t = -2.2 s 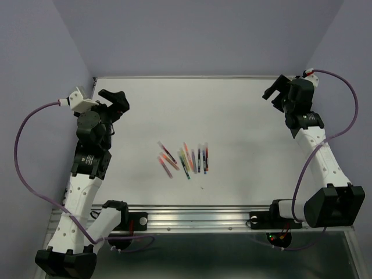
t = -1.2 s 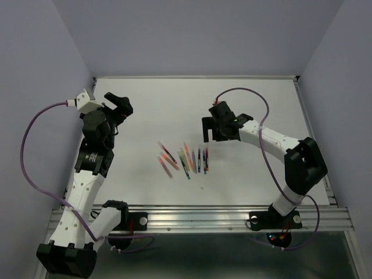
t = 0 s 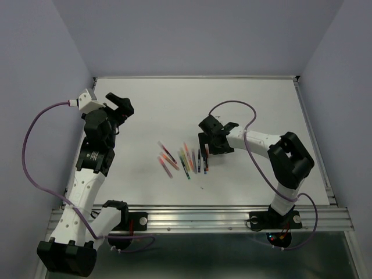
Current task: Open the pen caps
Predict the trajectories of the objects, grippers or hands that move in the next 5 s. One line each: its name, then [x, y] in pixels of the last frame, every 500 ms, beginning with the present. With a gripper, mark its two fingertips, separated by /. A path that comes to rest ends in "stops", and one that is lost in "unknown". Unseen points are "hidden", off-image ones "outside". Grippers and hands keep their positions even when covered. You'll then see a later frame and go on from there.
red-orange pen: [207, 158] [208, 158] [209, 158] [213, 158] [211, 152] [202, 140] [196, 136] [195, 135] [195, 134] [195, 133] [193, 130]
clear pen cap: [206, 145] [206, 145] hidden hidden hidden [194, 127] [189, 124] [188, 123] hidden hidden hidden
robot's left gripper: [111, 110]/[127, 99] [111, 111]/[128, 99] [111, 112]/[128, 101] [111, 113]/[128, 101] [128, 109]/[143, 102] [166, 112]/[177, 113] [181, 121]/[192, 120] [183, 119]/[192, 118] [187, 118]/[193, 117] [189, 118]/[191, 117] [187, 114]/[189, 113]
robot's right gripper: [206, 155]/[225, 152] [206, 157]/[225, 154] [207, 157]/[217, 156] [212, 158]/[214, 158] [216, 156]/[217, 156] [195, 143]/[195, 142] [192, 134]/[192, 134] [192, 133]/[192, 132] stops

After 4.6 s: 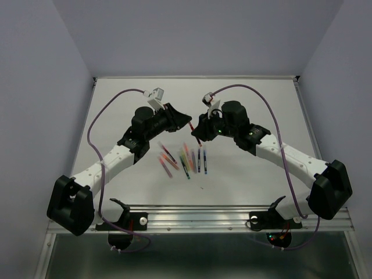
red-orange pen: [195, 133] [193, 129] [202, 148] [228, 133] [241, 129] [243, 128] [246, 128] [249, 128] hidden [250, 128] [250, 128]
clear pen cap: hidden hidden [165, 85] hidden hidden hidden hidden [140, 124] stops
robot's left gripper: [189, 117]/[191, 117] [187, 113]/[189, 113] [163, 81]/[165, 79] [145, 99]/[148, 97] [139, 121]/[141, 120] [138, 124]/[140, 123] [134, 127]/[144, 122] [129, 113]/[145, 104] [124, 114]/[141, 105] [124, 117]/[140, 107] [124, 118]/[140, 108]
robot's right gripper: [190, 133]/[194, 130] [189, 131]/[190, 131] [197, 151]/[197, 150] [223, 134]/[224, 134] [242, 130]/[243, 130] [239, 128]/[245, 128] [234, 125]/[250, 125] [233, 116]/[252, 117] [202, 146]/[220, 142] [202, 159]/[220, 156] [207, 161]/[212, 160]

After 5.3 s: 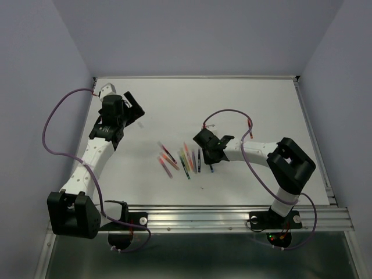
blue pen: [209, 160] [210, 153] [198, 137] [193, 136] [192, 135] [193, 134] [197, 135] [207, 153] [231, 131] [239, 128] [243, 128]
robot's left gripper: [124, 118]/[141, 108] [139, 117]/[155, 110] [176, 121]/[190, 117] [184, 120]/[194, 117] [190, 119]/[191, 118] [191, 119]/[193, 119] [190, 107]/[191, 106] [162, 92]/[163, 91] [141, 124]/[143, 123] [137, 133]/[138, 132] [138, 132]/[139, 131]
robot's right gripper: [209, 160]/[210, 160] [212, 156]/[213, 156] [197, 138]/[198, 137] [191, 135]/[192, 135] [190, 134]/[191, 133] [188, 133]/[193, 131] [191, 135]/[192, 135] [203, 151]/[204, 151] [229, 130]/[230, 130] [237, 125]/[241, 125] [229, 123]/[246, 121]

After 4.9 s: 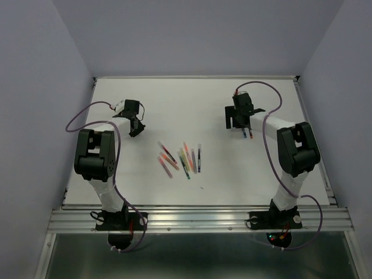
dark purple pen: [199, 160] [199, 160] [199, 160] [199, 160] [199, 160] [200, 160] [201, 160] [206, 157] [207, 146] [198, 139] [196, 135]
clear pen cap: [199, 147] [199, 147] [199, 147] [199, 147] [199, 147] hidden hidden hidden hidden [189, 126] hidden
robot's left gripper: [138, 133]/[139, 131] [137, 132]/[142, 128] [131, 134]/[145, 124] [121, 114]/[136, 102] [120, 118]/[135, 106] [119, 119]/[135, 107] [119, 119]/[135, 107] [125, 120]/[140, 109] [157, 119]/[171, 113] [176, 123]/[191, 117] [186, 122]/[194, 119]
robot's right gripper: [230, 125]/[246, 124] [226, 117]/[244, 116] [225, 119]/[243, 120] [217, 117]/[234, 119] [196, 147]/[215, 145] [198, 154]/[216, 152] [202, 158]/[207, 157] [205, 157]/[207, 157] [202, 140]/[203, 140] [194, 136]/[195, 135] [191, 132]/[192, 132]

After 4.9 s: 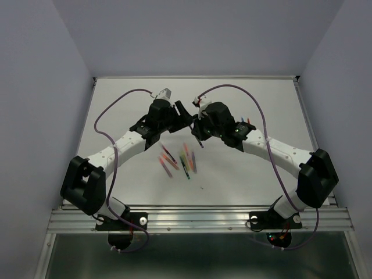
dark purple pen: [196, 135] [196, 135] [196, 134] [198, 139] [211, 157] [227, 136] [236, 128] stops
clear pen cap: hidden hidden hidden hidden [158, 90] hidden hidden hidden [142, 134] stops
robot's left gripper: [184, 123]/[195, 119] [191, 120]/[193, 119] [192, 119]/[194, 118] [190, 117]/[192, 116] [153, 89]/[154, 88] [140, 128]/[141, 126] [137, 131]/[138, 130] [138, 135]/[140, 133] [136, 138]/[143, 131] [130, 128]/[143, 116] [125, 120]/[139, 108]
robot's right gripper: [191, 132]/[192, 131] [191, 132]/[192, 131] [189, 132]/[193, 130] [191, 131]/[191, 131] [204, 154]/[205, 154] [228, 128]/[229, 128] [235, 124]/[239, 124] [228, 116]/[241, 114] [223, 117]/[241, 114] [209, 130]/[228, 127] [196, 152]/[214, 148]

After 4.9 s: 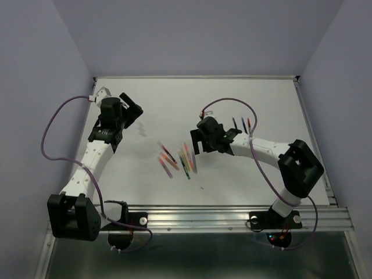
lavender highlighter: [194, 161] [194, 161] [194, 161] [199, 160] [202, 155] [200, 146] [194, 138] [188, 132] stops
robot's left gripper: [125, 120]/[139, 107] [125, 124]/[140, 112] [125, 125]/[139, 113] [125, 125]/[139, 113] [134, 125]/[148, 114] [163, 122]/[176, 116] [178, 126]/[190, 121] [183, 124]/[189, 122] [184, 123]/[186, 122] stops
robot's right gripper: [197, 148]/[215, 144] [193, 156]/[211, 151] [191, 160]/[209, 154] [198, 160]/[201, 160] [203, 159]/[204, 158] [197, 143]/[198, 142] [188, 134]/[189, 133] [184, 130]/[185, 129] [183, 132]/[184, 132] [180, 134]/[186, 129] [184, 134]/[184, 134]

